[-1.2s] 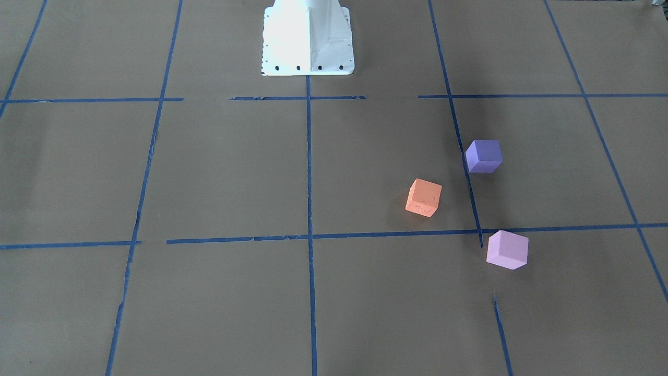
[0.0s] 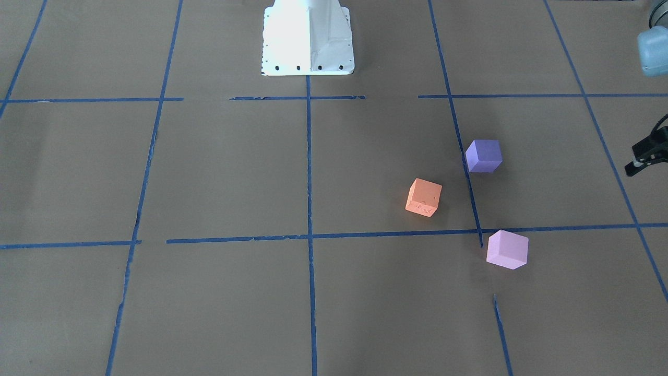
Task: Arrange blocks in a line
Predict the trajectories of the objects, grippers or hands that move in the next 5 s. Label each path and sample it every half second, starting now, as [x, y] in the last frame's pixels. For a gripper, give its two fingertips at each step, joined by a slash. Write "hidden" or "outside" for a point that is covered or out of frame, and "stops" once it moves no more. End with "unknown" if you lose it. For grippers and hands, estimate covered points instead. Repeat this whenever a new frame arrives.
orange block: [424, 197] [424, 197] [424, 197] [424, 197] [424, 197] [425, 198] [426, 198] [446, 198] [488, 195] [551, 187] [533, 190]
robot's left gripper: [667, 187]/[620, 178] [551, 202]/[506, 197] [477, 200]/[436, 198] [446, 196]/[409, 193] [444, 199]/[407, 195] [446, 206]/[411, 203] [443, 208]/[412, 205] [448, 209]/[425, 208] [510, 202]/[487, 201] [567, 195]/[542, 193] [551, 208]/[530, 209]

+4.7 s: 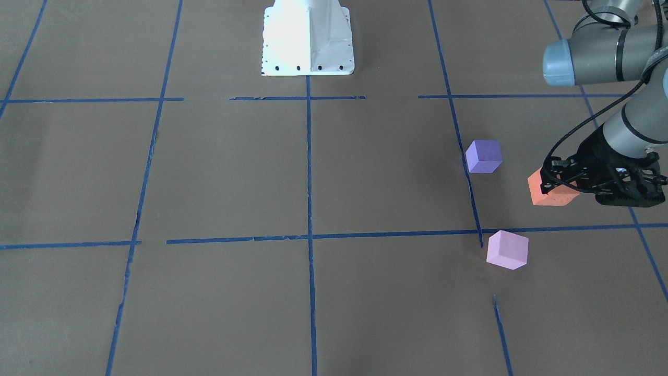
orange block: [551, 187] [522, 191] [497, 195] stops
robot's left gripper: [568, 198]/[544, 197] [529, 207]/[508, 207] [508, 204]/[489, 203] [514, 203]/[494, 202] [521, 202]/[487, 200] [559, 199]/[521, 198] outside/[644, 179] outside outside outside outside

